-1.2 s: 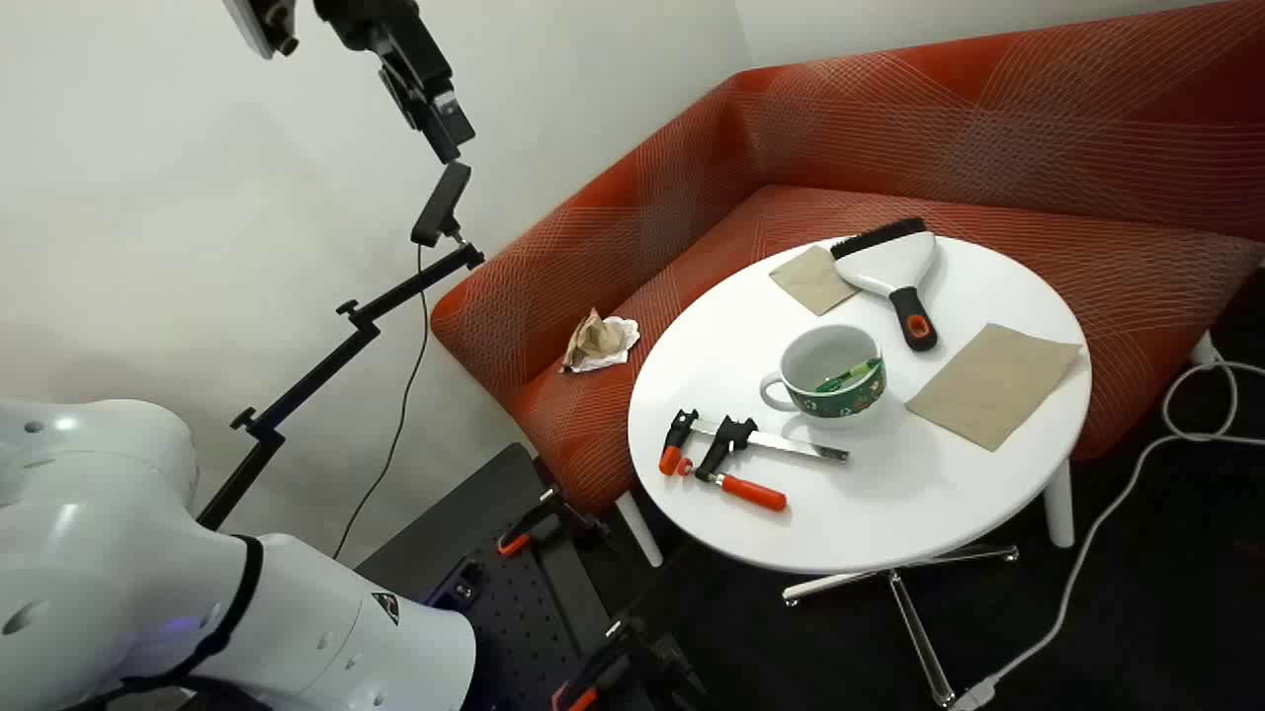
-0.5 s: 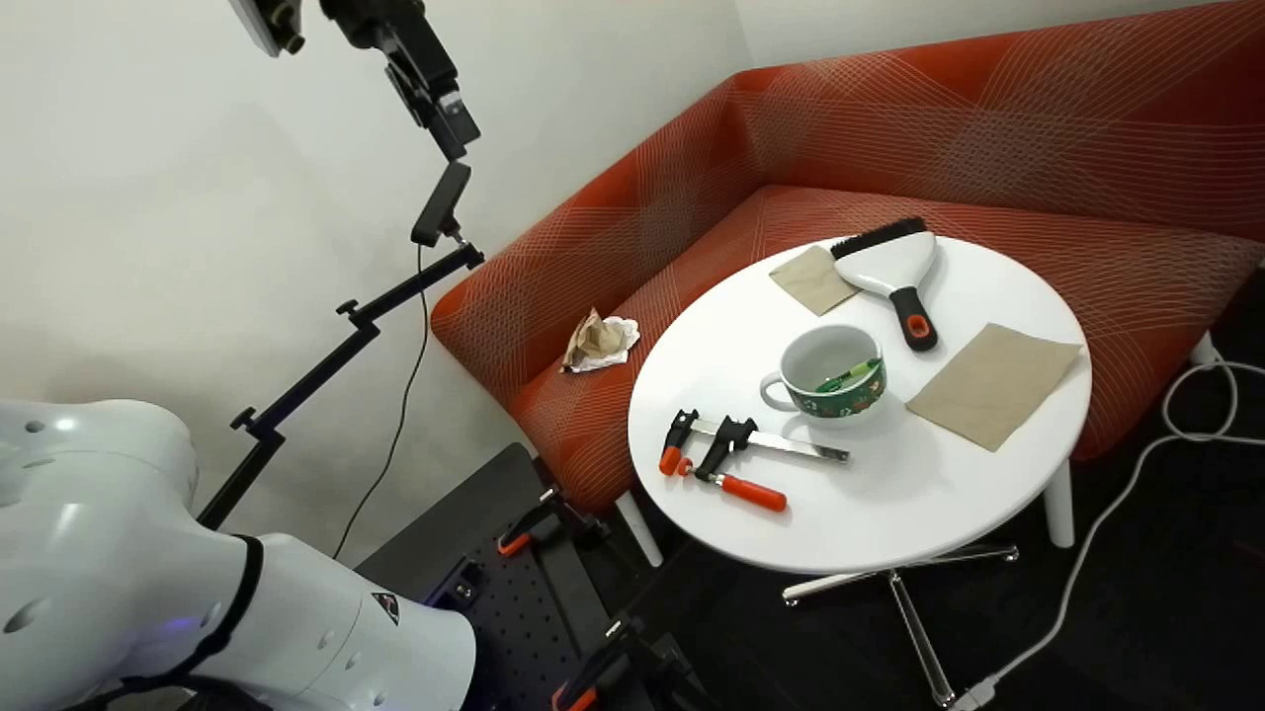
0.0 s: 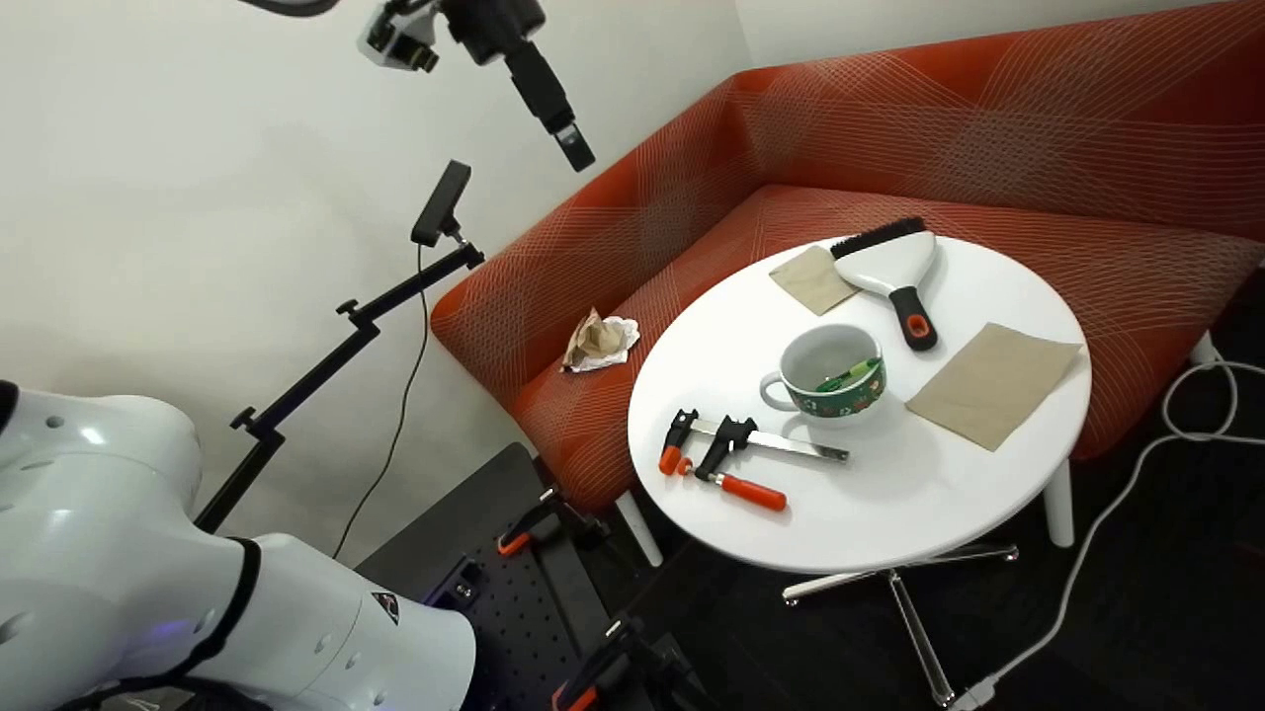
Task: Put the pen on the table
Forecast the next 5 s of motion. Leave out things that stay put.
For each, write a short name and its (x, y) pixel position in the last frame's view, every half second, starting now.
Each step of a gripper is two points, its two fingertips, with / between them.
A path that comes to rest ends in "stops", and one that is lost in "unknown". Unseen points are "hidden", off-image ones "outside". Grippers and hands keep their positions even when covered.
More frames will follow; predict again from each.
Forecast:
green pen: (846, 377) (846, 377) (846, 377) (846, 377) (846, 377) (846, 377) (846, 377) (846, 377) (845, 361) (842, 343) (822, 317)
gripper: (585, 163)/(576, 154) (700, 248)/(705, 215) (719, 303)/(735, 264) (719, 306)/(736, 267) (761, 341)/(773, 298) (797, 358)/(804, 314) (814, 357)/(818, 334) (835, 377)/(841, 353) (855, 376)/(856, 370) (846, 352)/(848, 347) (822, 320)/(823, 315)

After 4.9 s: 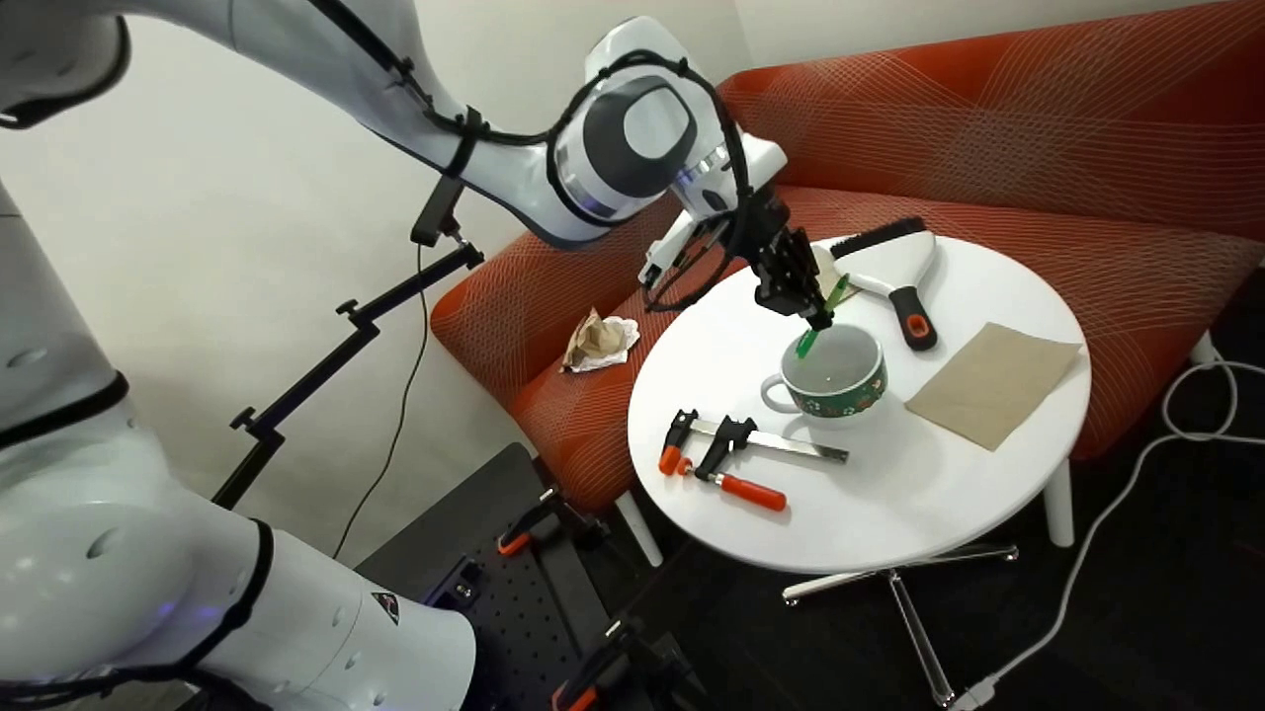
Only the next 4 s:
green pen: (822, 316) (822, 321) (852, 371) (862, 387) (886, 393) (918, 425) (932, 457) (939, 480) (939, 480)
gripper: (826, 325)/(828, 320) (826, 330)/(827, 325) (858, 378)/(856, 374) (865, 394)/(862, 390) (892, 402)/(889, 397) (927, 431)/(922, 425) (936, 464)/(931, 458) (955, 471)/(927, 440) (978, 442)/(930, 390)

